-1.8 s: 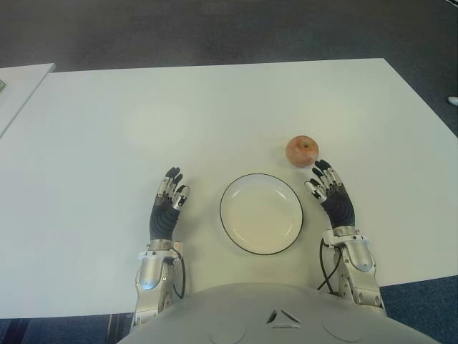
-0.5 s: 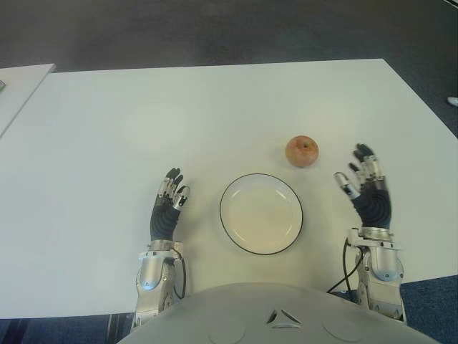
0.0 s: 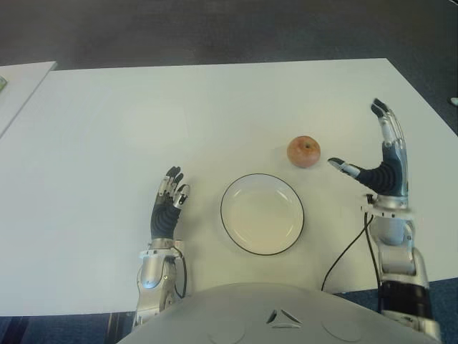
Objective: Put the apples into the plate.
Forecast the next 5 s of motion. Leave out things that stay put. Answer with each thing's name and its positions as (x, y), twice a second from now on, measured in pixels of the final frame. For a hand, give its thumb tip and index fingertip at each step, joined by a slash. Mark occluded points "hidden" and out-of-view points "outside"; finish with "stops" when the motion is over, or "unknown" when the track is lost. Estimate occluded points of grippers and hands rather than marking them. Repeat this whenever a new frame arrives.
right robot hand: (329, 160)/(374, 100) (311, 139)/(338, 80) (300, 136)/(321, 85) (292, 134)/(308, 90) (289, 135)/(304, 94) (287, 138)/(301, 97) (286, 143)/(301, 105) (284, 153)/(297, 116) (283, 159)/(296, 121) (283, 162)/(295, 125) (284, 163)/(296, 126)

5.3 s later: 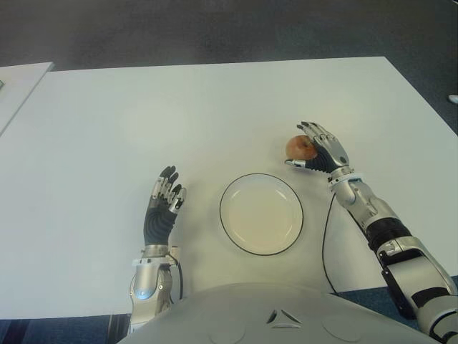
red apple: (302, 151) (302, 151) (301, 148) (299, 146) (296, 146) (293, 146) (293, 146) (291, 140) (290, 149) (289, 165) (286, 187)
right robot hand: (285, 162)/(297, 125) (281, 162)/(292, 127) (280, 159)/(292, 124) (278, 158)/(289, 125) (275, 159)/(285, 130) (273, 161)/(282, 133) (273, 161)/(281, 133) (271, 157)/(278, 127) (271, 171)/(274, 136) (273, 190)/(271, 151) (273, 217)/(264, 173)

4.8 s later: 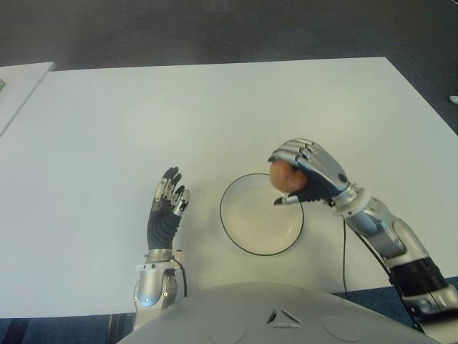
red apple: (289, 175) (281, 205) (275, 207) (266, 202) (261, 199) (257, 202) (257, 201) (262, 203) (264, 210) (265, 217) (264, 214)
right robot hand: (274, 204)/(268, 161) (273, 237)/(257, 192) (270, 238)/(254, 197) (259, 231)/(245, 191) (254, 228)/(241, 188) (252, 229)/(238, 192) (251, 228)/(237, 191) (256, 232)/(242, 194) (257, 238)/(245, 196) (258, 236)/(236, 184) (259, 235)/(234, 179)

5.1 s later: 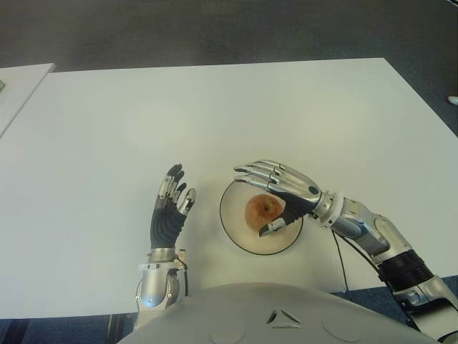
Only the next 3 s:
left robot hand: (192, 188)/(180, 164) (191, 187)/(179, 163) (190, 185)/(178, 162) (186, 188)/(174, 167) (182, 191)/(170, 171) (180, 195)/(169, 175) (178, 198)/(168, 178)
right robot hand: (260, 235)/(235, 178) (290, 194)/(272, 149) (321, 153)/(310, 120) (317, 166)/(312, 136) (313, 180)/(315, 152) (310, 187)/(313, 160) (308, 191)/(312, 163)

